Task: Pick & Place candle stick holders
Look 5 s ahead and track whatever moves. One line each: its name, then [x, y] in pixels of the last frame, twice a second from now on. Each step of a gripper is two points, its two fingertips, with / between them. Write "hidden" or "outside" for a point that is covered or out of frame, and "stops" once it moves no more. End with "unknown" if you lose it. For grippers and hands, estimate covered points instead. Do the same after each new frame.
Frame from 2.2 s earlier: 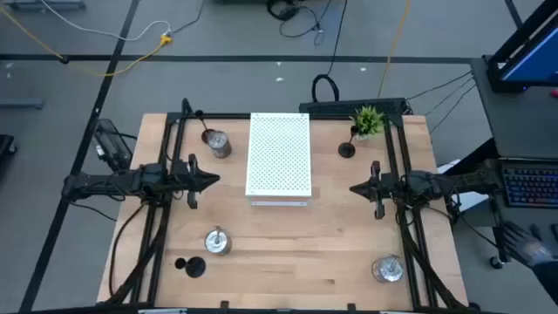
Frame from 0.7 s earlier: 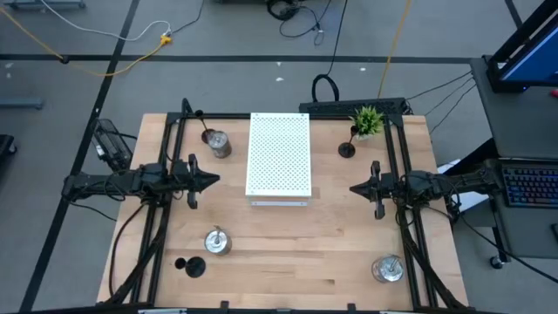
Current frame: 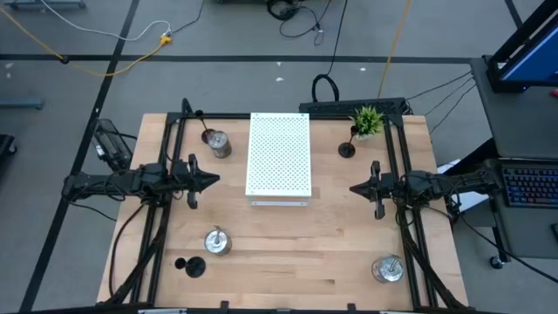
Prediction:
robot's left gripper: [220, 177]/[220, 179] [220, 177]/[220, 179] [218, 168]/[218, 170] [202, 146]/[202, 147] [193, 125]/[194, 126] [204, 124]/[206, 125] [206, 120]/[207, 120] [202, 114]/[204, 114] [202, 113]/[204, 113] [199, 116]/[201, 116] [187, 137]/[192, 139]

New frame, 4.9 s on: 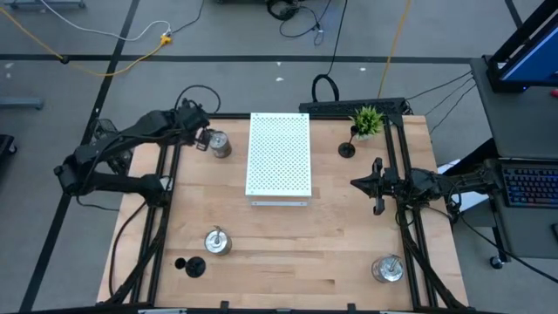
robot's left gripper: [187, 134]/[190, 135] [189, 141]/[201, 144] [195, 131]/[209, 135] [195, 128]/[208, 132] [200, 129]/[213, 132] [201, 128]/[205, 129] [204, 127]/[204, 127] [200, 129]/[204, 130] [195, 127]/[208, 131] [199, 122]/[212, 125] [198, 120]/[211, 123]

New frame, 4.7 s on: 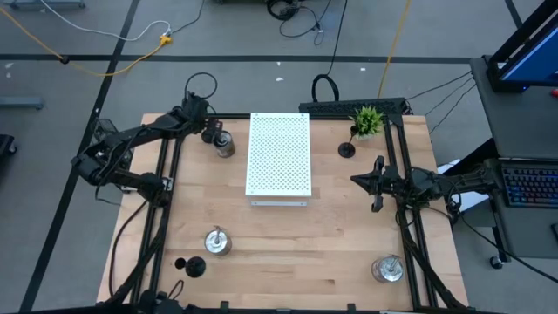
black candlestick holder: [205, 127] [205, 127] [201, 126] [201, 120] [201, 110] [221, 122] [257, 142] [276, 154] [282, 158] [285, 160] [288, 162]
robot's left gripper: [200, 118]/[213, 122] [201, 119]/[211, 122] [204, 121]/[205, 121] [205, 117]/[205, 117] [208, 106]/[208, 106] [229, 117]/[229, 118] [267, 140]/[267, 141] [287, 154]/[287, 154] [289, 158]/[289, 158] [296, 165]/[296, 166] [297, 163]/[297, 163]
robot's right gripper: [351, 178]/[351, 178] [351, 178]/[351, 178] [351, 178]/[351, 178] [353, 174]/[353, 174] [359, 166]/[359, 166] [354, 163]/[354, 163] [334, 161]/[334, 161] [303, 154]/[303, 151] [290, 157]/[293, 144] [285, 156]/[287, 143] [285, 155]/[287, 142]

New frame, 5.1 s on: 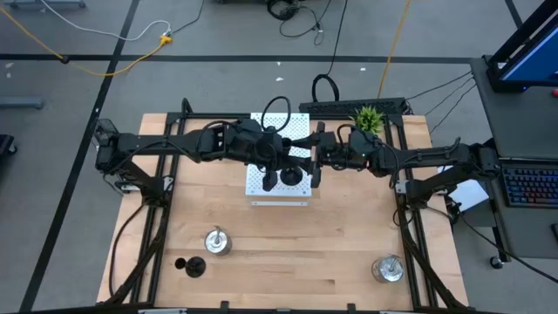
black candlestick holder: [289, 162] [291, 162] [292, 160] [294, 154] [297, 139] [296, 124] [294, 115] [296, 110] stops
robot's left gripper: [298, 162]/[298, 163] [301, 164]/[301, 165] [301, 163]/[301, 163] [296, 153]/[297, 162] [269, 142]/[274, 153] [260, 139]/[263, 145] [239, 130]/[242, 135] [224, 123]/[228, 127] stops
robot's right gripper: [285, 155]/[287, 143] [286, 153]/[287, 146] [286, 150]/[286, 149] [287, 144]/[287, 144] [291, 132]/[291, 132] [296, 111]/[296, 111] [287, 106]/[288, 106] [294, 96]/[295, 96] [298, 99]/[298, 98] stops

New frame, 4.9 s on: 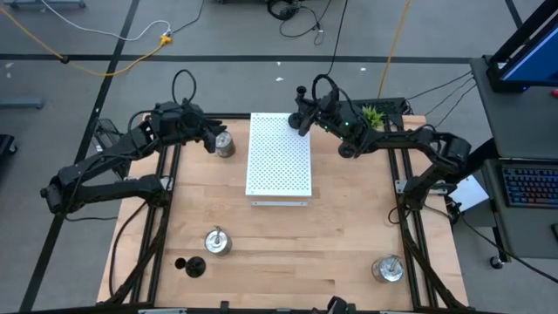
robot's right gripper: [296, 99]/[296, 99] [295, 102]/[296, 101] [293, 104]/[295, 102] [292, 105]/[297, 100] [291, 106]/[297, 99] [291, 105]/[295, 101] [292, 103]/[296, 99] [292, 101]/[296, 97] [292, 101]/[296, 97] [290, 105]/[298, 96] [298, 113]/[307, 102]

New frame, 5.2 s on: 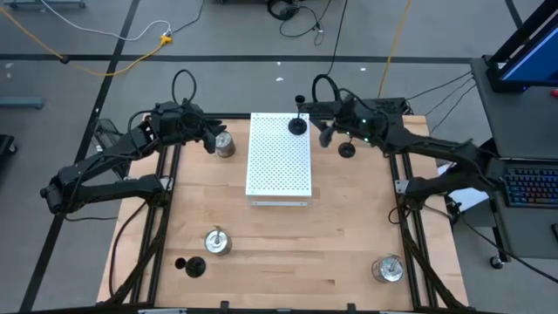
robot's right gripper: [309, 118]/[318, 106] [335, 136]/[344, 128] [346, 156]/[357, 150] [345, 151]/[356, 149] [347, 148]/[359, 146] [344, 142]/[356, 140] [344, 139]/[357, 138] [344, 139]/[356, 138] [348, 138]/[353, 137] [350, 137]/[350, 137] [345, 135]/[345, 135]

